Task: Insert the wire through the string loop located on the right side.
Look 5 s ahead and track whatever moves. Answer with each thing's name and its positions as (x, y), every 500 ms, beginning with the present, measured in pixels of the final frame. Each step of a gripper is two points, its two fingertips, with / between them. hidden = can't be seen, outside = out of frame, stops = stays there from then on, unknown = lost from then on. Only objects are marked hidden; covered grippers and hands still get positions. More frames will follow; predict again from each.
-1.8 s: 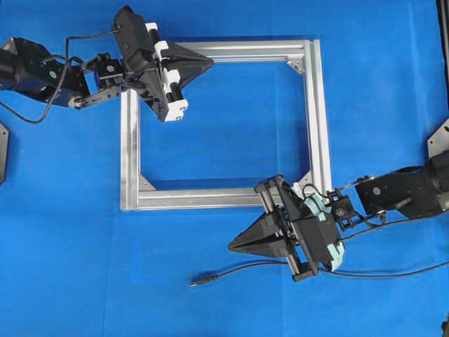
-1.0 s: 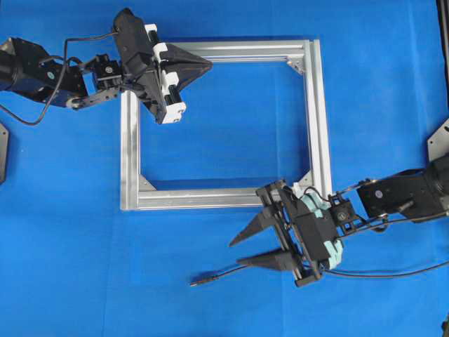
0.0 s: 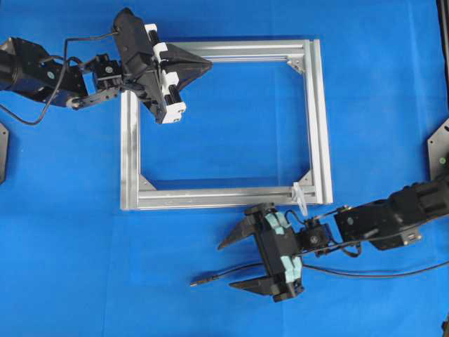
black wire with plug: (317, 270) (317, 270) (317, 265) (317, 266) (318, 266) (319, 265) (319, 265) (319, 265) (329, 255) (363, 230) (378, 216)
robot's right gripper: (224, 290)/(214, 247) (222, 286)/(214, 249) (219, 268)/(219, 267) (220, 270)/(219, 268) (224, 272)/(223, 271) (224, 272)/(224, 270) (224, 272)/(224, 270) (224, 272)/(224, 271) (244, 262)/(244, 261) (310, 238)/(310, 237) (354, 222)/(354, 220)

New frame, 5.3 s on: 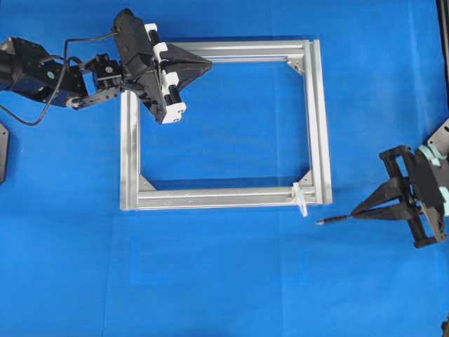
black wire with plug: (382, 211) (377, 192) (377, 192) (377, 192) (376, 192) (369, 195) (362, 199) (360, 200) stops
robot's left gripper: (207, 66)/(208, 69) (207, 66)/(208, 69) (207, 66)/(208, 69) (207, 66)/(208, 69) (207, 66)/(208, 69) (207, 66)/(208, 69) (207, 66)/(208, 69) (208, 66)/(209, 69) (218, 126)/(218, 129) (213, 192)/(213, 196) (243, 197)/(243, 200)
robot's right gripper: (353, 217)/(353, 216) (345, 192)/(345, 191) (345, 192)/(345, 191) (345, 192)/(345, 191) (345, 192)/(345, 191) (343, 192)/(343, 191) (315, 196)/(315, 195) (299, 200)/(299, 199) stops

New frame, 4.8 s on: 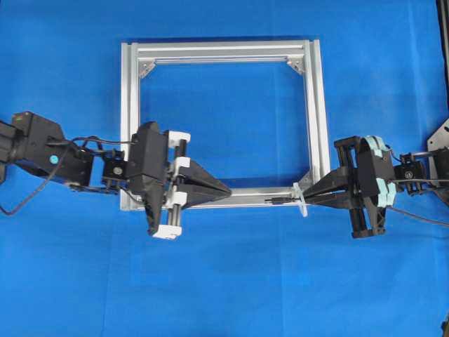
black wire with plug: (358, 201) (358, 201) (358, 201) (358, 201) (358, 201) (358, 201) (358, 201) (358, 202) (357, 203) (357, 204) (348, 206)
robot's left gripper: (224, 193)/(223, 197) (283, 199)/(283, 202) (292, 202)/(292, 206) (292, 185)/(290, 230) (282, 193)/(281, 234) (282, 193)/(281, 234) (282, 193)/(281, 234) (283, 205)/(283, 212) (283, 205)/(283, 212) (283, 206)/(283, 212) (273, 205)/(273, 212)
robot's right gripper: (299, 200)/(299, 199) (299, 200)/(299, 199) (299, 200)/(299, 199) (299, 200)/(299, 199) (299, 200)/(299, 199) (299, 200)/(299, 199) (299, 200)/(299, 199) (299, 201)/(299, 200) (300, 204)/(300, 203) (307, 223)/(301, 179) (308, 223)/(302, 178)

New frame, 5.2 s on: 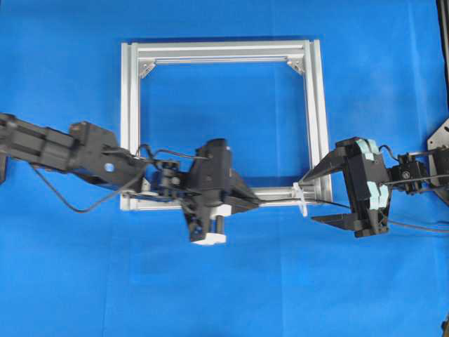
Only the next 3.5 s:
black wire with plug: (343, 206) (307, 211) (284, 210) (279, 209) (281, 206) (283, 202) stops
robot's left gripper: (254, 202)/(254, 209) (183, 200)/(182, 206) (127, 203)/(125, 210) (124, 204)/(122, 211) (125, 191)/(116, 223) (126, 186)/(115, 229) (129, 178)/(119, 222) (129, 174)/(120, 219)
robot's right gripper: (307, 223)/(302, 179) (307, 223)/(302, 178) (306, 223)/(300, 179) (304, 224)/(299, 179) (304, 224)/(299, 179) (303, 225)/(298, 180) (316, 223)/(308, 175) (317, 222)/(309, 174)

